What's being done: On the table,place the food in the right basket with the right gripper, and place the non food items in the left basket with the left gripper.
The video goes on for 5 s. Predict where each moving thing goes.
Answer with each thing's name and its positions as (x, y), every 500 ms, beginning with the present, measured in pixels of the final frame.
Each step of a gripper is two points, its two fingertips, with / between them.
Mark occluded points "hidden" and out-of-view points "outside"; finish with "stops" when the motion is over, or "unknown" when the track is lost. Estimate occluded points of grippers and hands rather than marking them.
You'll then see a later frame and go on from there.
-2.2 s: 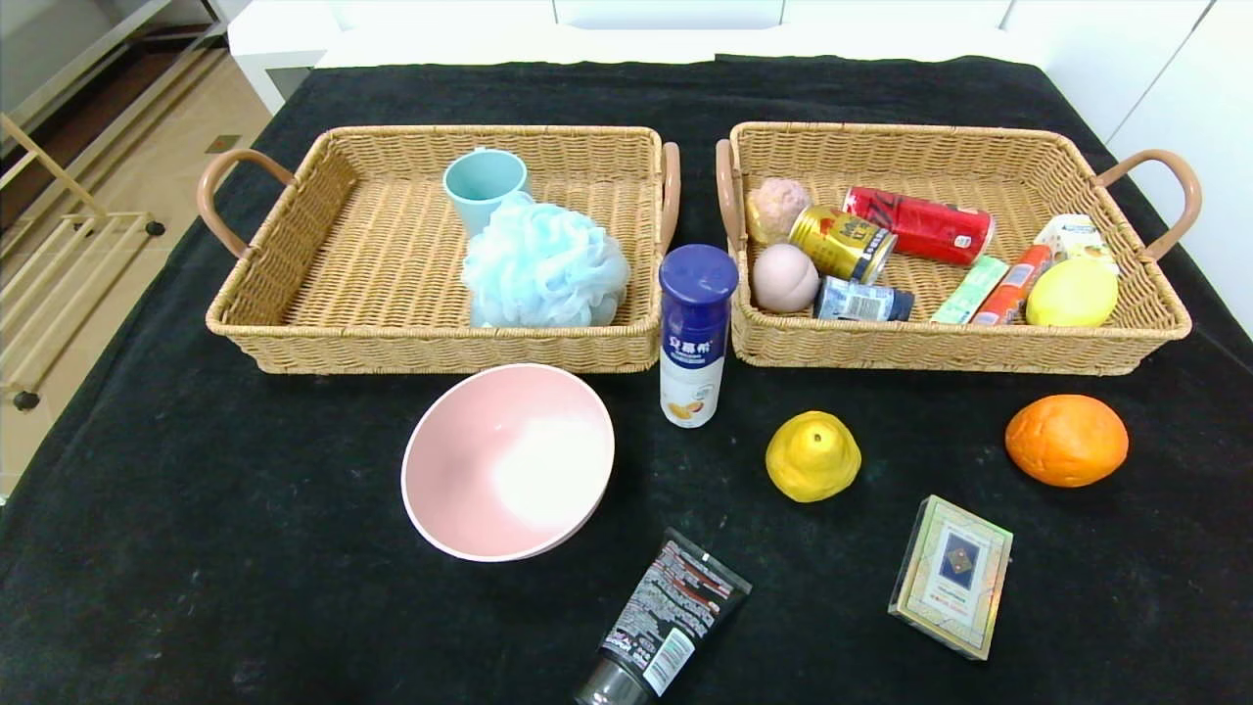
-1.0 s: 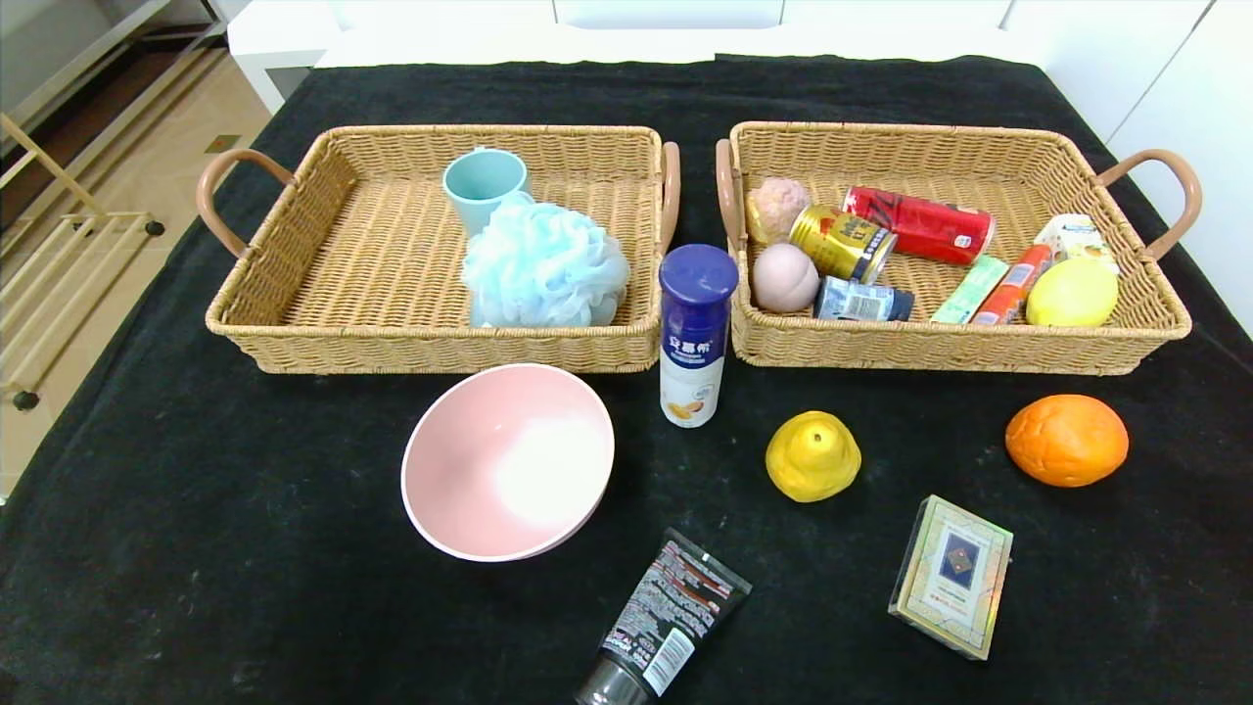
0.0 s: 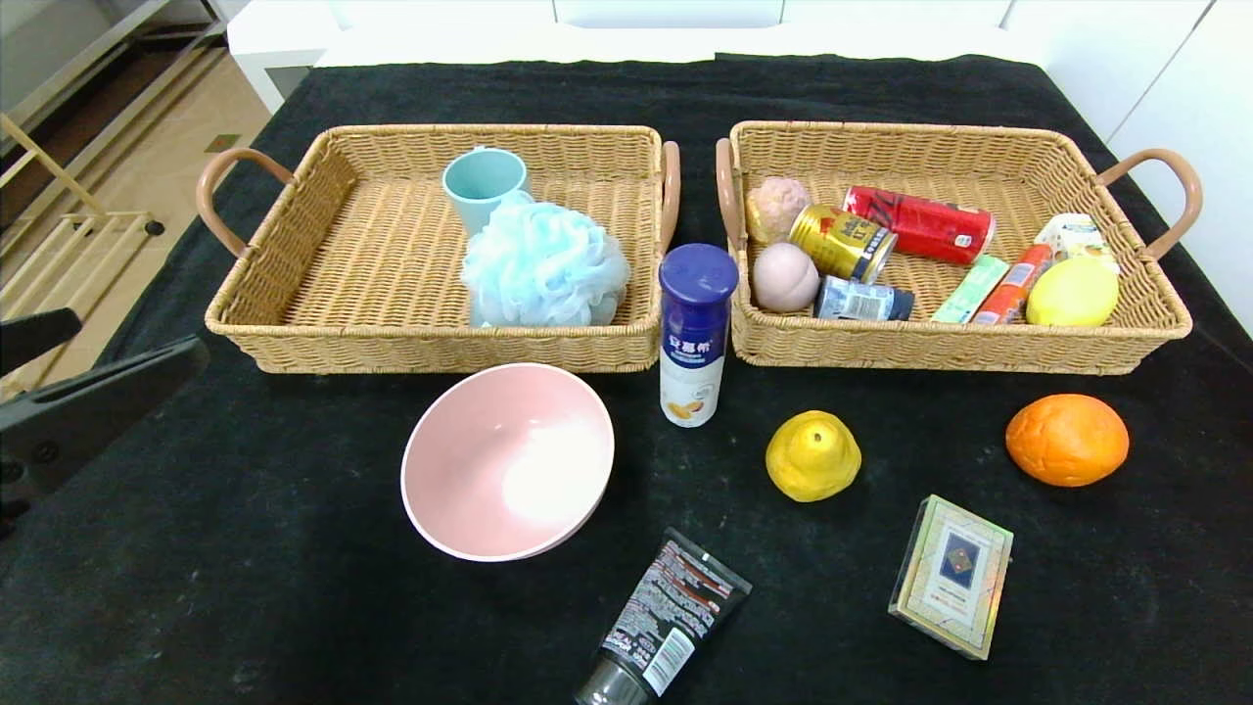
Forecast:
robot's left gripper: (83, 310)/(202, 340) (195, 250)/(304, 271) (254, 303)/(356, 326) (302, 330)/(391, 381) (339, 360)/(422, 433) (327, 348)/(412, 418) (319, 346)/(403, 419) (301, 340)/(384, 416) (290, 335)/(373, 413) (284, 333)/(367, 412) (279, 329)/(363, 407)
robot's right gripper: outside outside outside (1196, 388)/outside (1097, 415)/(1219, 390) (1062, 411)/(1203, 406) (1035, 376)/(1173, 400) (1033, 382)/(1163, 415) (1017, 400)/(1142, 432) (1001, 403)/(1118, 436) (994, 414)/(1109, 449)

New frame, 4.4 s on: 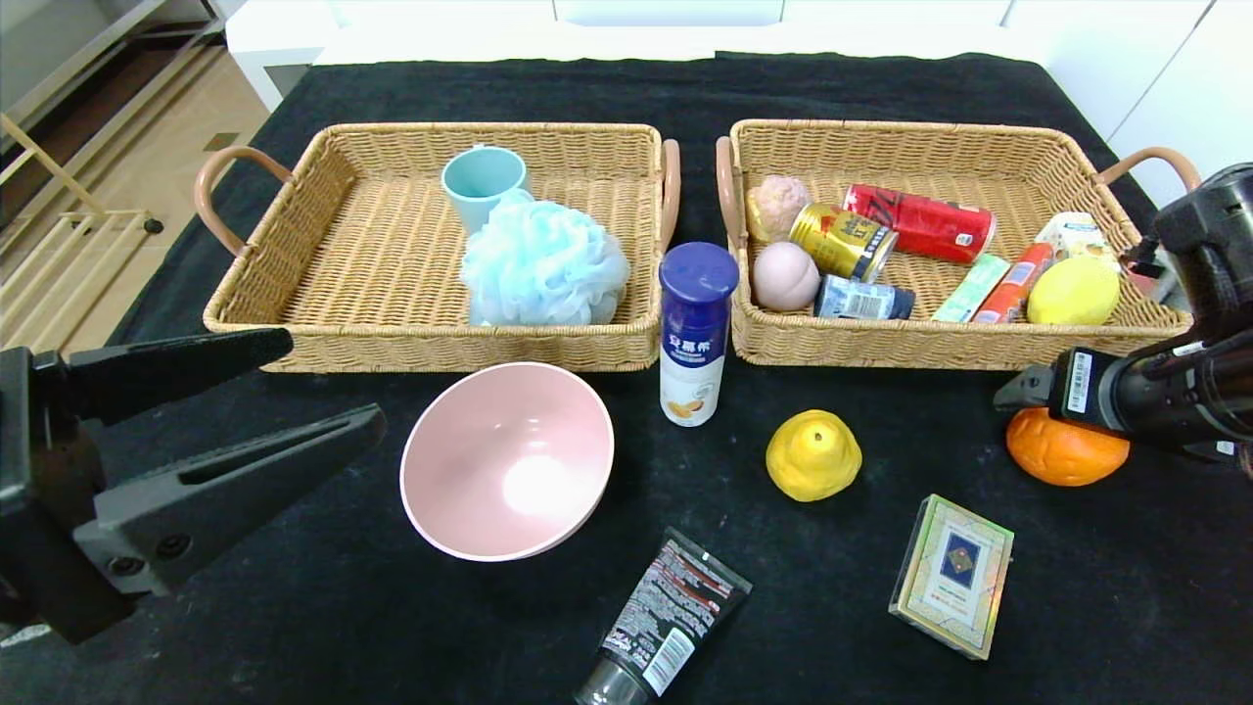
orange: (1067, 441) (1066, 441) (1066, 441) (1064, 441) (1066, 439) (1080, 422) (1080, 382) (1049, 329) (1019, 276) (988, 257) (958, 261)
robot's left gripper: (285, 333)/(368, 413) (281, 329)/(364, 408) (274, 327)/(358, 405) (273, 326)/(356, 405) (272, 326)/(355, 406) (271, 329)/(354, 408) (265, 326)/(349, 408) (264, 324)/(348, 409) (260, 325)/(344, 412) stops
robot's right gripper: (1003, 400)/(1121, 433) (995, 411)/(1110, 446) (1008, 423)/(1091, 448) (1007, 426)/(1089, 450) (1006, 424)/(1087, 448) (1018, 414)/(1105, 436) (1023, 333)/(1115, 348) (987, 240)/(1070, 256) (967, 237)/(1043, 254) (959, 236)/(1050, 256) (948, 226)/(1055, 249)

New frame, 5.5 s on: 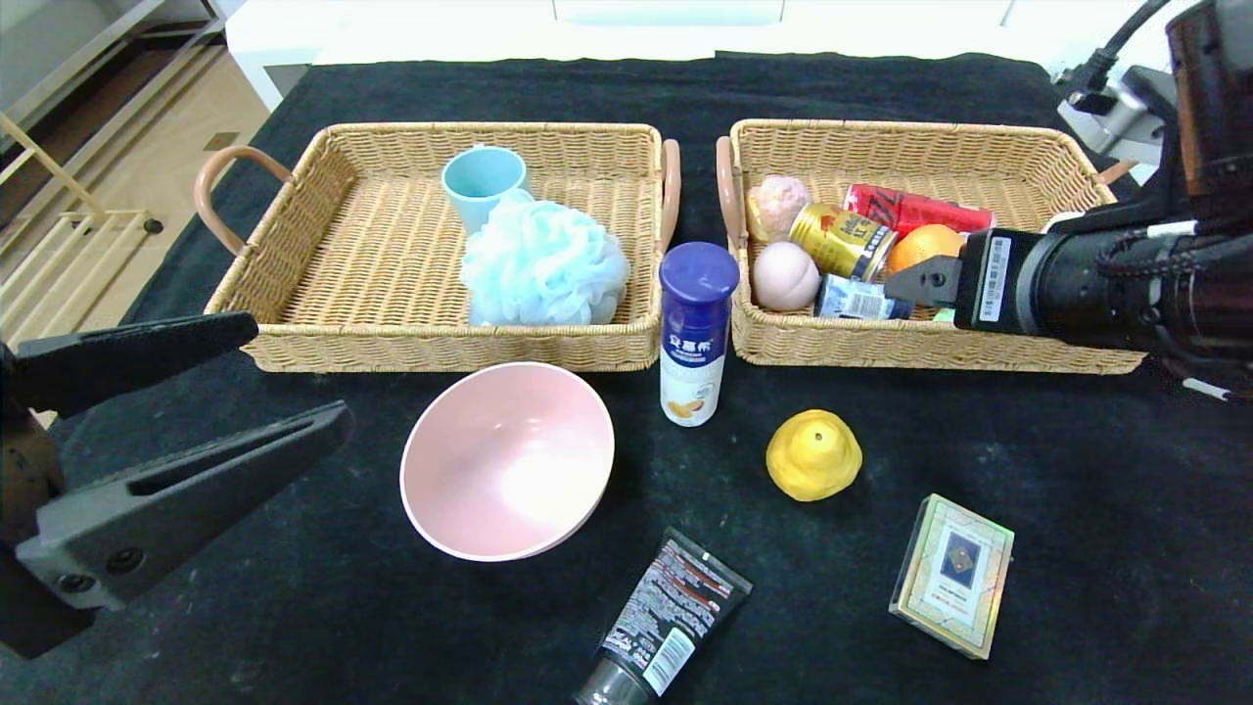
yellow pear: (812, 456) (812, 456) (812, 456) (812, 456) (812, 456) (812, 456) (812, 456) (812, 456) (815, 451) (840, 418) (906, 347)
robot's left gripper: (250, 319)/(335, 411) (258, 325)/(345, 419) (253, 321)/(340, 416) (247, 316)/(334, 410) (239, 312)/(325, 407) (227, 305)/(312, 401) (215, 299)/(299, 398) (208, 295)/(293, 396) (206, 296)/(291, 399) (208, 300)/(293, 404) (213, 304)/(298, 411)
robot's right gripper: (892, 287)/(1012, 302) (824, 380)/(949, 380) (776, 404)/(898, 398) (766, 414)/(885, 411) (762, 427)/(878, 422) (753, 440)/(865, 433) (768, 441)/(845, 437) (767, 446)/(842, 441) (766, 445)/(842, 440) (798, 401)/(879, 397) (863, 320)/(947, 324)

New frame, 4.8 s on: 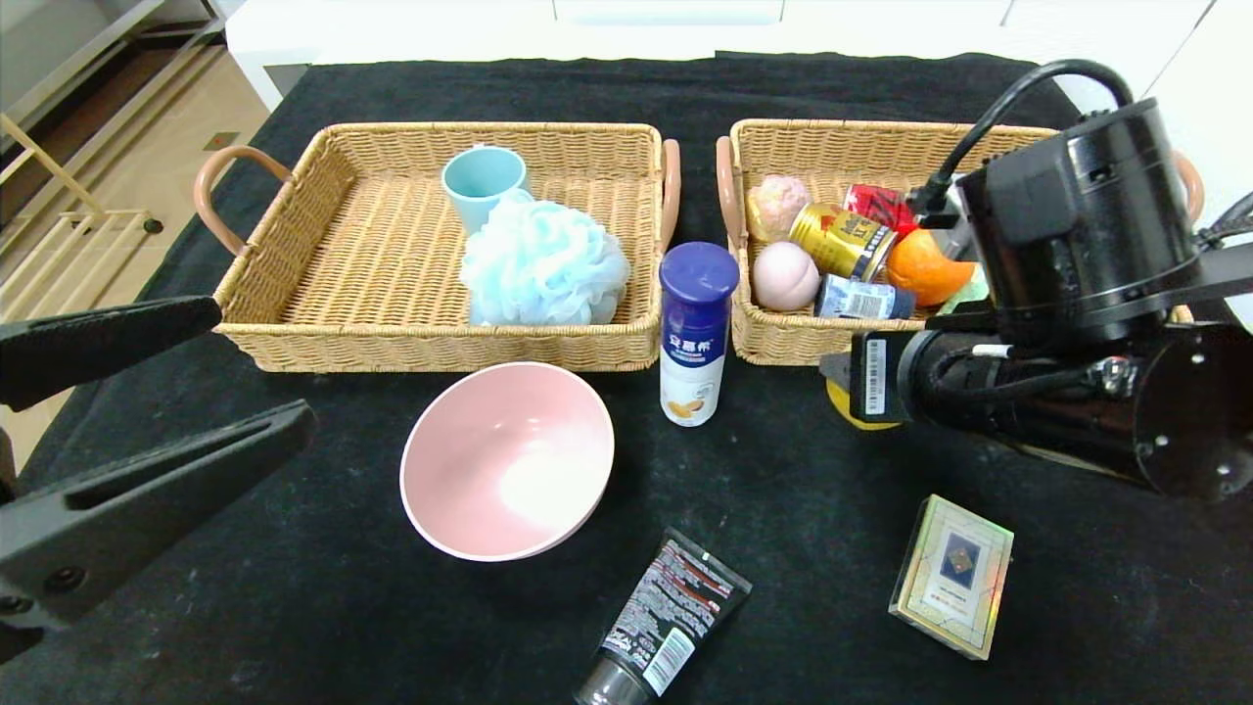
yellow pear: (873, 384) (956, 292) (1047, 247) (1057, 227) (1024, 255) stops
robot's right gripper: (837, 356)/(920, 357) (922, 267)/(1008, 271) (1010, 227)/(1094, 236) (1020, 208)/(1099, 219) (1001, 218)/(1095, 230) (999, 212)/(1106, 229) (968, 249)/(1084, 262) (900, 380)/(1011, 355) (772, 426)/(878, 375) (674, 444)/(787, 387) (639, 384)/(755, 347)

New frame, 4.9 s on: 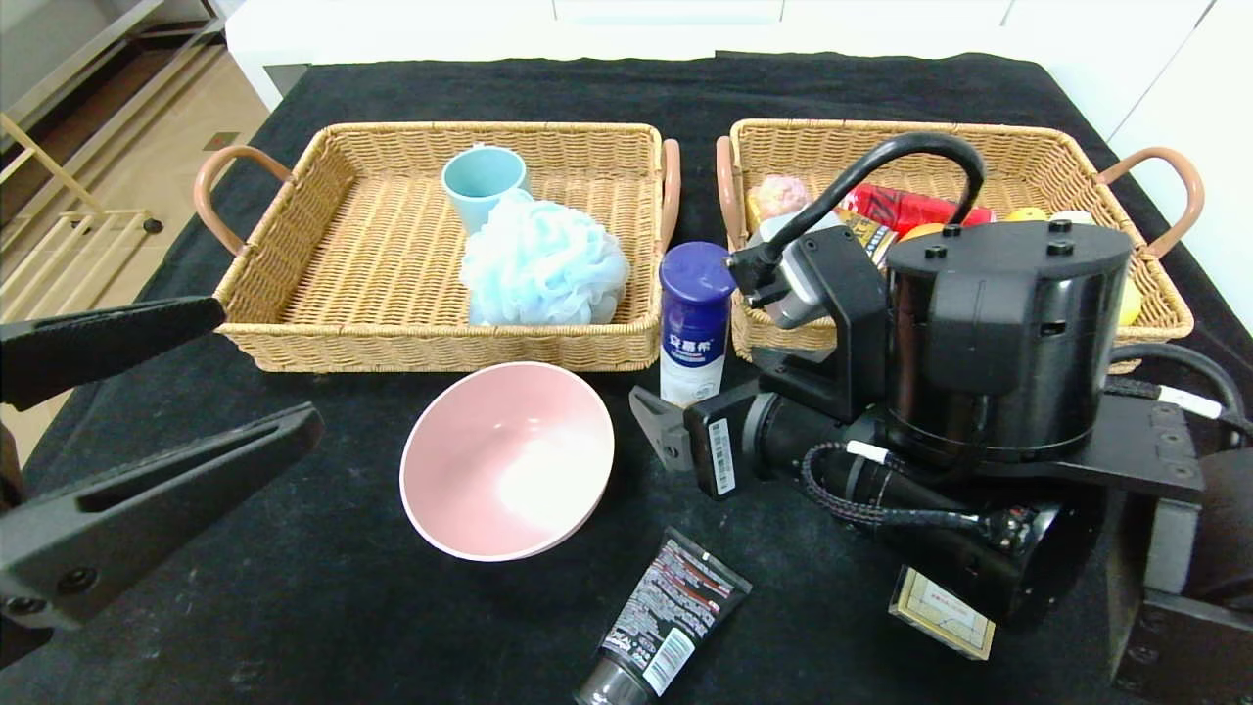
blue and white yogurt bottle: (693, 335) (693, 335) (693, 335) (694, 334) (696, 333) (699, 333) (733, 279) (825, 184) (901, 147) (903, 158) (889, 181)
robot's left gripper: (215, 304)/(303, 412) (211, 301)/(298, 409) (211, 301)/(299, 409) (212, 302)/(299, 410) (215, 304)/(302, 412) (216, 303)/(303, 411) (220, 305)/(308, 412) (226, 309)/(314, 416) (228, 310)/(316, 418) (236, 315)/(324, 421) (237, 317)/(326, 423)
robot's right gripper: (639, 392)/(756, 352) (637, 365)/(752, 337) (633, 340)/(748, 319) (631, 332)/(745, 314) (664, 327)/(719, 318) (665, 330)/(718, 321) (687, 292)/(744, 284) (784, 171)/(844, 172) (861, 135)/(918, 140) (863, 145)/(919, 151) (848, 174)/(902, 178)

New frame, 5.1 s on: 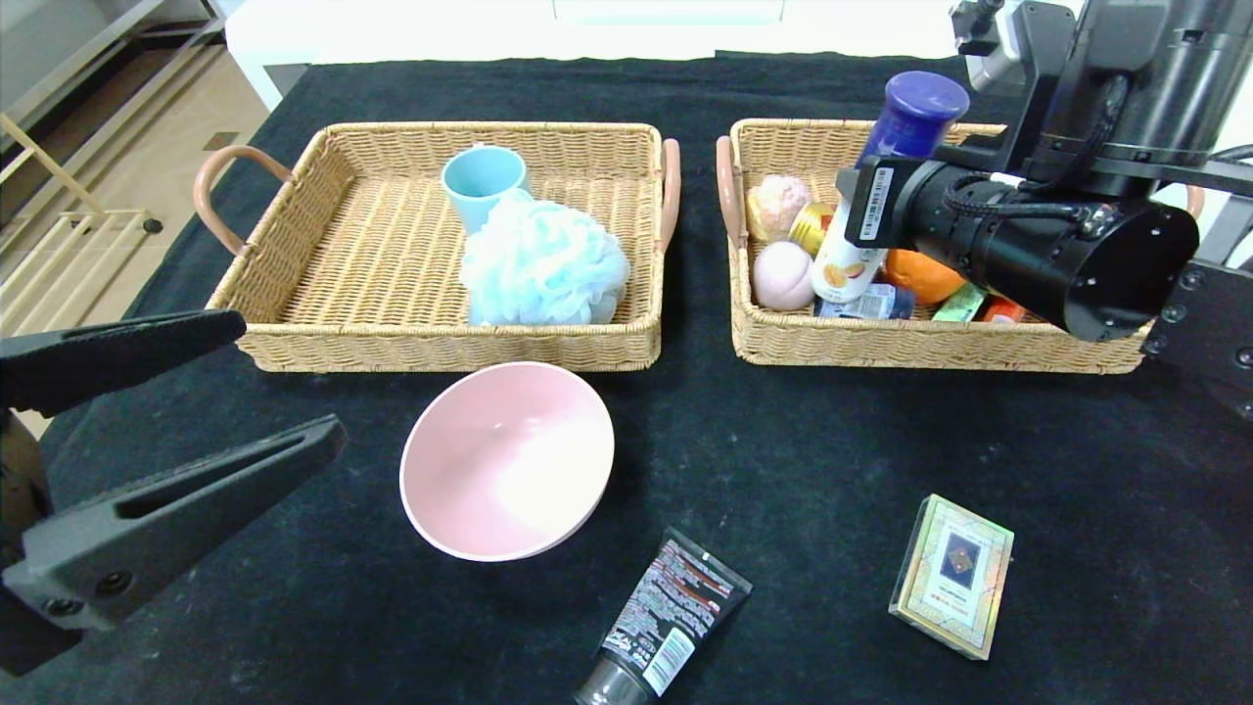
blue and white yogurt bottle: (887, 184) (866, 194) (846, 204) (841, 235) (811, 264) (766, 276) stops
robot's left gripper: (237, 317)/(326, 423) (237, 317)/(326, 424) (237, 316)/(327, 424) (243, 319)/(332, 426) (258, 329)/(348, 436) stops
robot's right gripper: (848, 175)/(902, 179) (823, 180)/(908, 186) (807, 198)/(909, 202) (797, 251)/(909, 247) (823, 319)/(939, 305) (863, 376)/(981, 355) (918, 418)/(1047, 397) (980, 458)/(1120, 462) (949, 503)/(1086, 539) (916, 523)/(1046, 570) (903, 546)/(1029, 598)

